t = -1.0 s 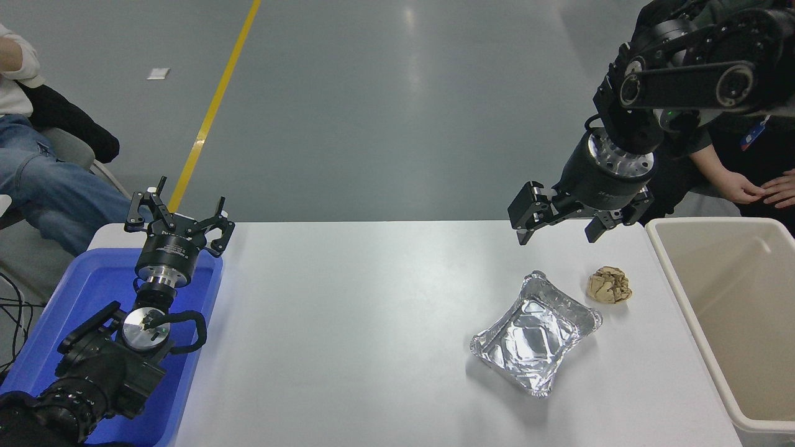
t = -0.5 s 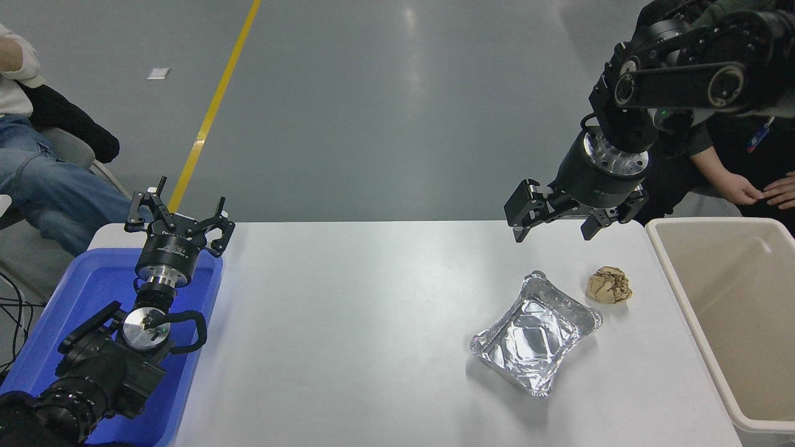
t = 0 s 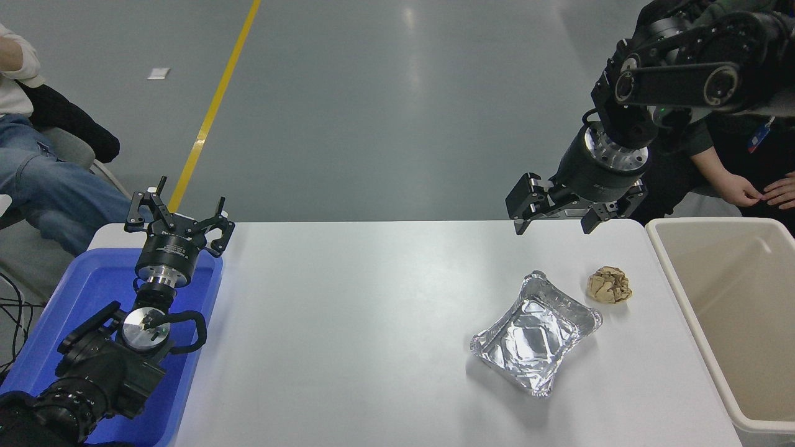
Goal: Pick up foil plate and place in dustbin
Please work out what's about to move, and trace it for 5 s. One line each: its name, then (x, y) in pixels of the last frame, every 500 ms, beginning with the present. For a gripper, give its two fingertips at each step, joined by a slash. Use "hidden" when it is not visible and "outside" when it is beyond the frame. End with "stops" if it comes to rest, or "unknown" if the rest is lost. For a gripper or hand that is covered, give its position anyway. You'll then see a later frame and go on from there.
robot's right gripper: (523, 228)/(585, 228) (532, 221)/(593, 225) (565, 227)/(627, 234) (579, 242)/(637, 255) (591, 269)/(641, 299) (578, 309)/(618, 350) (553, 328)/(591, 368) (553, 344)/(586, 379) (542, 344)/(574, 367) (554, 363)/(554, 363) (551, 361)/(551, 361)

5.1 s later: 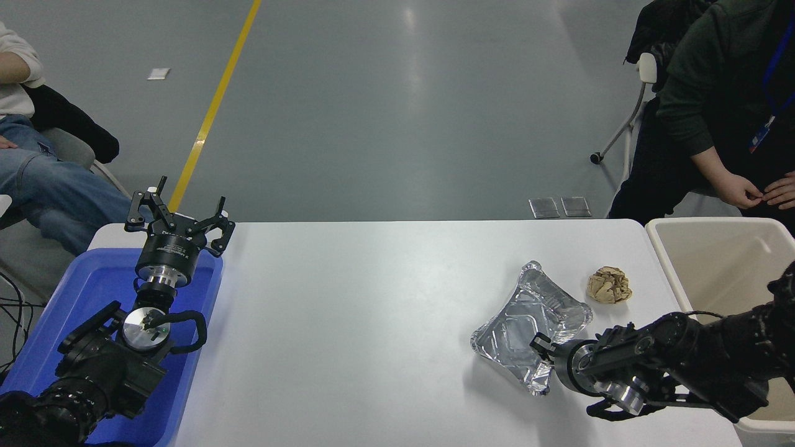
silver foil plate: (532, 328) (556, 277) (595, 199) (630, 140) (671, 128) (771, 149) (790, 235) (781, 296) (758, 330) hidden hidden
robot's right gripper: (552, 360)/(552, 360) (579, 323)/(579, 323) (623, 235)/(623, 235) (669, 167)/(669, 167) (705, 147)/(705, 147) outside outside outside outside outside (750, 114)/outside

